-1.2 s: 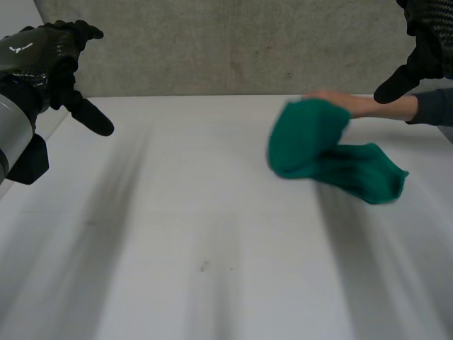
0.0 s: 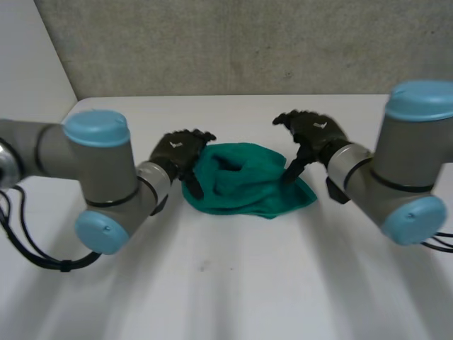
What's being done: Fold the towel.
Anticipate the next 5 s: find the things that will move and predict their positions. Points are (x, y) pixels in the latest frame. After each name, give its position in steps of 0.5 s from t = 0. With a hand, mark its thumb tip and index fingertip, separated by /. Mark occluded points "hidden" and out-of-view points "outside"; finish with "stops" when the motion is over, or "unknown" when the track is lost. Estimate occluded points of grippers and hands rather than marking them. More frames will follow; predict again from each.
green towel: (245, 180) (255, 173) (265, 166) (285, 135) (232, 140) (219, 166) (219, 196) (219, 208) (219, 208) (228, 187) (236, 188)
left robot hand: (200, 196)/(214, 137) (202, 191)/(210, 126) (204, 186)/(205, 115) (179, 139)/(181, 114) (172, 173)/(179, 144) (155, 203)/(162, 163) (134, 226)/(140, 176) (127, 238)/(133, 182) (129, 242)/(136, 184) (143, 252)/(153, 193) (142, 237)/(150, 205)
right robot hand: (285, 180)/(274, 123) (292, 128)/(283, 92) (299, 76)/(293, 62) (349, 40)/(345, 24) (350, 99)/(343, 89) (309, 153)/(295, 140) (261, 201)/(241, 182) (243, 227)/(218, 204) (242, 227)/(222, 208) (247, 162)/(237, 150) (281, 157)/(271, 145)

